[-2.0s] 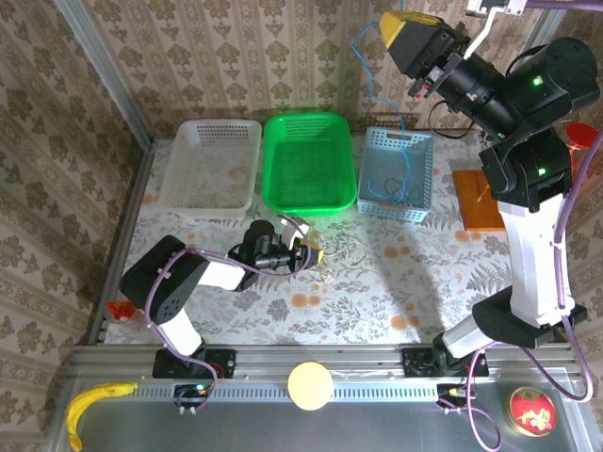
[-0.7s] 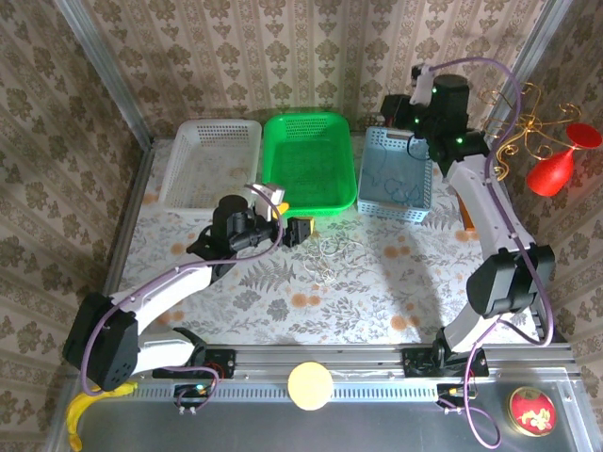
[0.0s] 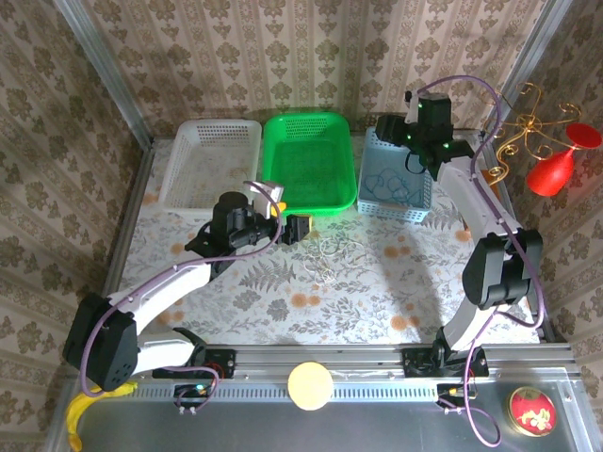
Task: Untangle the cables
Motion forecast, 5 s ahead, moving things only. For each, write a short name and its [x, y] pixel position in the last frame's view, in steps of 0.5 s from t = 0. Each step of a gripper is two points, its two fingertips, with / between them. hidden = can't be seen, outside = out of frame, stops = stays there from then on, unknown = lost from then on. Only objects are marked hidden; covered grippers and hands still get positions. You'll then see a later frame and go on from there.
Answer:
long white cable: [343, 250] [343, 250] [343, 250] [342, 249] [341, 248] [337, 239] [333, 229] [330, 218] [327, 217] [326, 214] [329, 204]
long white cable: [317, 256] [317, 256] [317, 256] [317, 256] [318, 257] [316, 251] [314, 241] [310, 229] [314, 228] [312, 226] [300, 229]
small coiled white cable: [326, 276] [326, 276] [326, 276] [326, 276] [326, 276] [323, 272] [319, 263] [313, 251] [320, 251] [316, 249] [301, 253]
robot's left gripper: [286, 205]/[310, 217] [273, 208]/[298, 216] [259, 223]/[286, 225] [274, 242]/[300, 246] [294, 255]/[311, 260] [308, 255]/[308, 255] [306, 222]/[307, 222] [309, 216]/[309, 216] [310, 217]/[311, 217] [311, 213]/[311, 213] [294, 208]/[294, 208]
robot's right gripper: [381, 124]/[400, 126] [351, 144]/[369, 143] [320, 241]/[336, 237] [337, 265]/[352, 262] [346, 254]/[362, 253] [341, 255]/[356, 254] [332, 254]/[347, 252] [332, 241]/[348, 240] [334, 231]/[352, 227] [327, 220]/[343, 216] [350, 197]/[351, 197]

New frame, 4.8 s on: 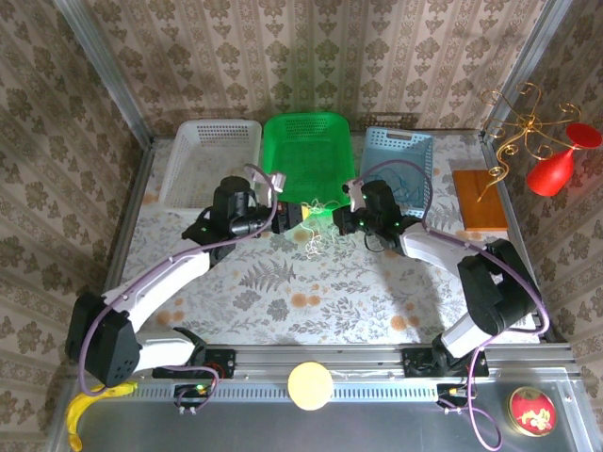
long white cable: [324, 212] [335, 192] [379, 147] [365, 144] [364, 162] [351, 173] [337, 177] [332, 176] [333, 174] [331, 175] [318, 162]
long white cable: [310, 224] [285, 237] [281, 252] [282, 256] stops
small coiled white cable: [313, 248] [284, 261] [291, 269] stops
robot's left gripper: [307, 211]/[307, 211] [282, 230]/[282, 230] [275, 239]/[275, 239] [275, 240]/[278, 239] [274, 220]/[287, 221] [301, 213]/[312, 221] [312, 206]/[322, 218] [322, 207]/[328, 216] [326, 213]/[326, 213] [313, 209]/[313, 209] [254, 134]/[254, 134]
robot's right gripper: [335, 213]/[336, 213] [367, 174]/[368, 174] [398, 133]/[399, 133] [409, 103]/[410, 103] [388, 132]/[389, 132] [368, 144]/[368, 143] [351, 150]/[352, 150] [342, 154]/[342, 154] [349, 148]/[349, 148] [373, 152]/[373, 152] [371, 188]/[371, 188]

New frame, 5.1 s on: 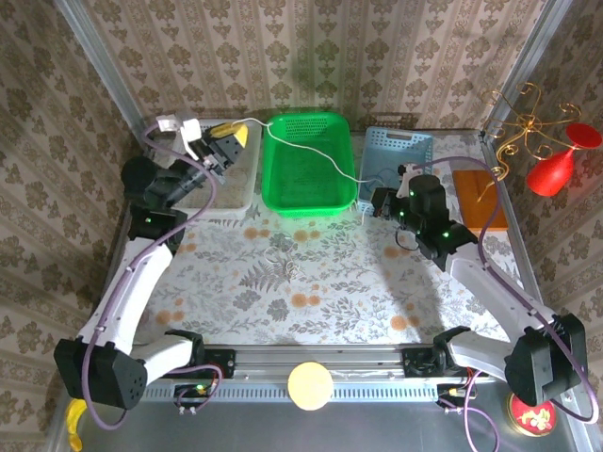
long white cable: [315, 159] [314, 148] [315, 157] [309, 161] [308, 176] [308, 195] stops
long white cable: [281, 258] [281, 258] [281, 258] [281, 258] [281, 258] [281, 258] [281, 258] [282, 248] [289, 216] [301, 210] [308, 170]
small coiled white cable: [292, 270] [292, 270] [292, 270] [292, 270] [292, 270] [292, 270] [292, 270] [290, 266] [287, 253] [308, 259] [300, 235]
robot's left gripper: [245, 126]/[245, 127] [242, 109]/[243, 109] [263, 150]/[275, 155] [245, 188]/[268, 193] [243, 215]/[267, 216] [251, 254]/[272, 254] [262, 248]/[275, 250] [270, 252]/[270, 252] [284, 205]/[284, 205] [296, 200]/[296, 200] [305, 155]/[305, 155]
robot's right gripper: [376, 191]/[376, 192] [369, 170]/[370, 170] [335, 131]/[335, 131] [328, 129]/[329, 130] [311, 159]/[328, 161] [317, 196]/[335, 195] [321, 216]/[339, 215] [325, 216]/[343, 215] [319, 224]/[336, 220] [296, 231]/[311, 221] [284, 218]/[292, 214]

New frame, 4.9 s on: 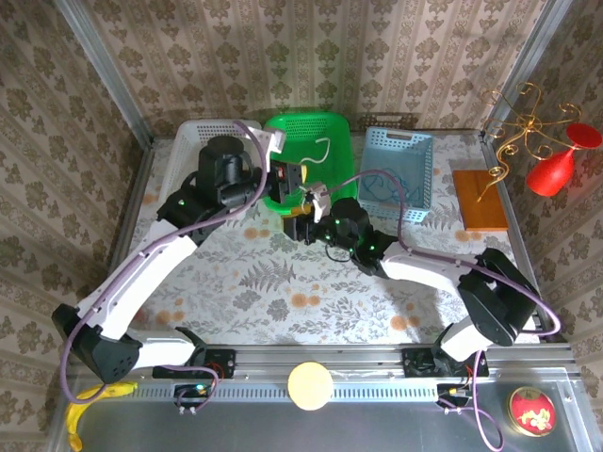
long white cable: [308, 178] [308, 137] [301, 112] [299, 147] [301, 176] [300, 181] stops
small coiled white cable: [298, 231] [310, 254] [319, 267] [321, 264] [321, 263] [321, 257] [322, 247] [322, 237] [323, 235] [324, 235] [329, 232]
robot's left gripper: [305, 170]/[305, 170] [298, 115]/[298, 115] [279, 74]/[279, 74] [295, 112]/[295, 112] [281, 140]/[308, 143] [270, 140]/[298, 145] [262, 172]/[288, 174] [294, 209]/[310, 210] [306, 214]/[322, 215] [311, 219]/[323, 219] [317, 223]/[317, 223]
robot's right gripper: [282, 218]/[293, 212] [296, 231]/[303, 228] [310, 248]/[320, 245] [320, 243]/[335, 239] [325, 253]/[341, 248] [320, 263]/[332, 255] [326, 260]/[327, 260] [327, 236]/[327, 235] stops

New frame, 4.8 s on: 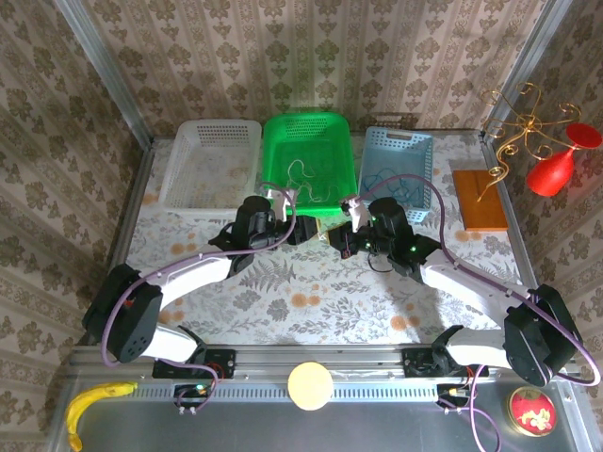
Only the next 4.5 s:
small coiled white cable: [324, 235] [336, 228] [343, 222] [335, 223] [331, 217] [332, 204] [329, 200] [325, 196] stops
robot's left gripper: [314, 222]/[320, 223] [310, 221]/[310, 221] [293, 213]/[305, 213] [318, 217]/[332, 218] [318, 211]/[318, 211] [277, 160]/[277, 160] [275, 157]/[289, 156] [188, 200]/[223, 198] [183, 223]/[215, 222] [182, 213]/[215, 212]
robot's right gripper: [327, 233]/[327, 233] [335, 226]/[336, 225] [347, 222]/[347, 222] [333, 223]/[334, 223] [335, 222]/[336, 222] [347, 194]/[347, 194] [316, 177]/[339, 176] [361, 209]/[394, 204] [411, 230]/[445, 231] [406, 210]/[439, 212]

